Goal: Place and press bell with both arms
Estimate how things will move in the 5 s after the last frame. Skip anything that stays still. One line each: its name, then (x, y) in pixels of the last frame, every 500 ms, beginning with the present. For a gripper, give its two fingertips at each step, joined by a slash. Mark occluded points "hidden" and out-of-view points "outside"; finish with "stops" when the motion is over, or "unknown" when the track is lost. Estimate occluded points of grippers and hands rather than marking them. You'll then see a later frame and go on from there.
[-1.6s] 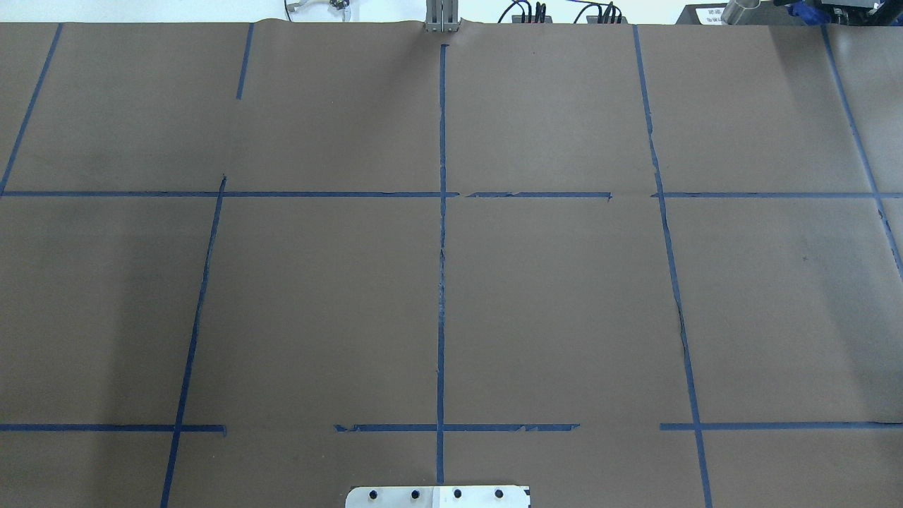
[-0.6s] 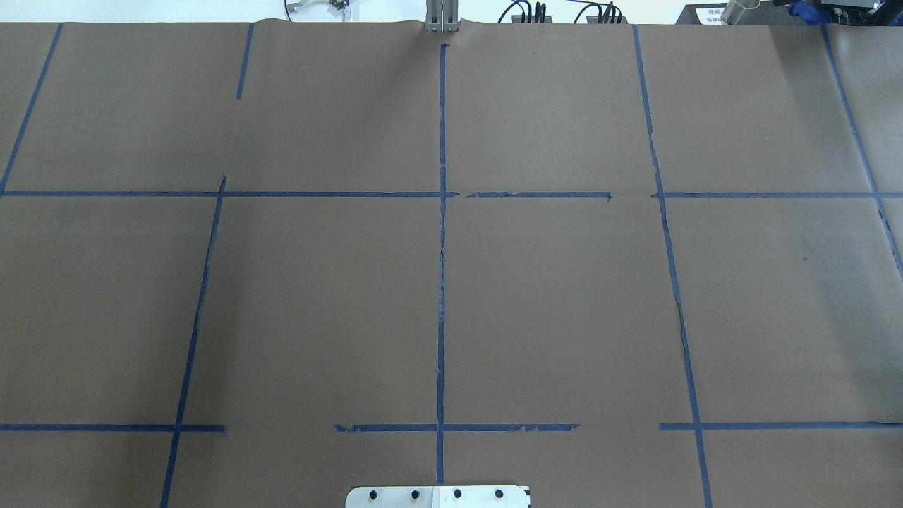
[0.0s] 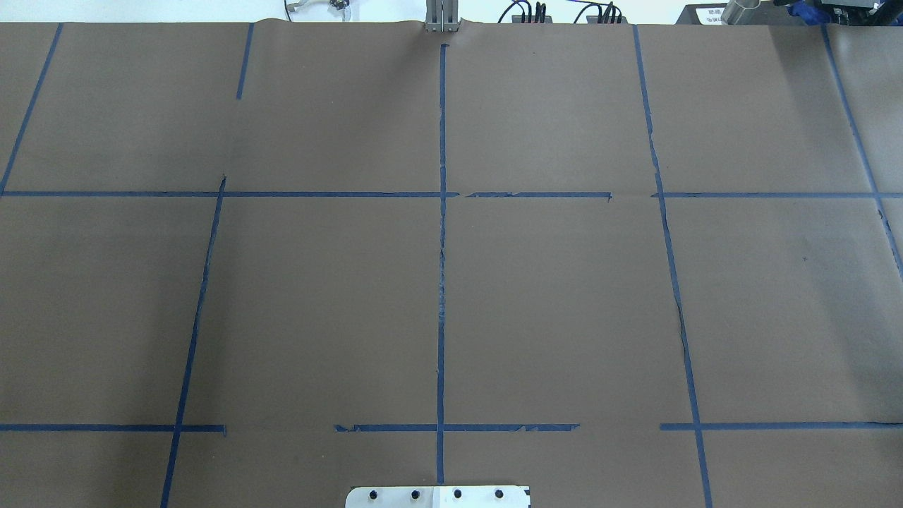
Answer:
blue desk bell: hidden hidden hidden hidden hidden hidden hidden (128, 302) (256, 263) (373, 220) (423, 190)
robot's left gripper: outside outside outside outside outside outside outside (108, 312)/(138, 310) (253, 261)/(288, 254) (368, 223)/(404, 214) (414, 193)/(446, 182)

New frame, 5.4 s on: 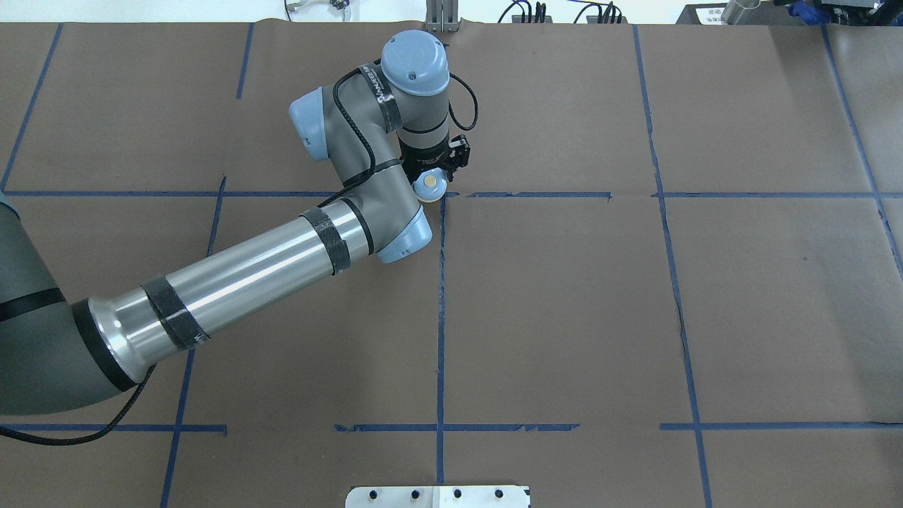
robot's left gripper: (418, 190)/(450, 179) (419, 184)/(465, 169) (388, 152)/(439, 141) (256, 139)/(311, 141) (46, 136)/(103, 152) outside outside outside stops
robot's right gripper: outside outside outside outside outside (893, 193)/outside (715, 170)/(762, 158) (526, 169)/(578, 165) (438, 153)/(454, 154) (428, 166)/(428, 166) (423, 172)/(423, 172)

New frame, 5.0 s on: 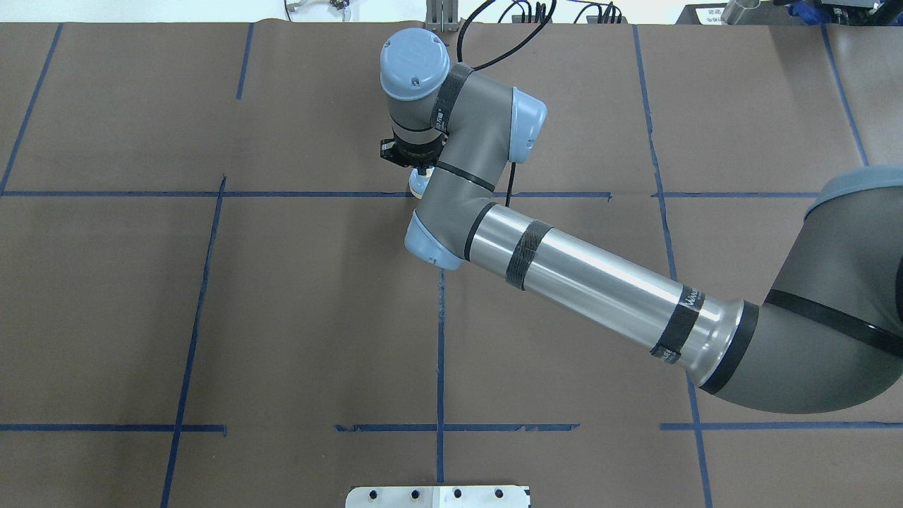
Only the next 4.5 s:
robot's right gripper: (423, 171)/(423, 171) (423, 174)/(423, 174) (408, 151)/(408, 152) (447, 138)/(471, 139) (607, 133)/(657, 125) (797, 179)/(844, 163) outside outside stops

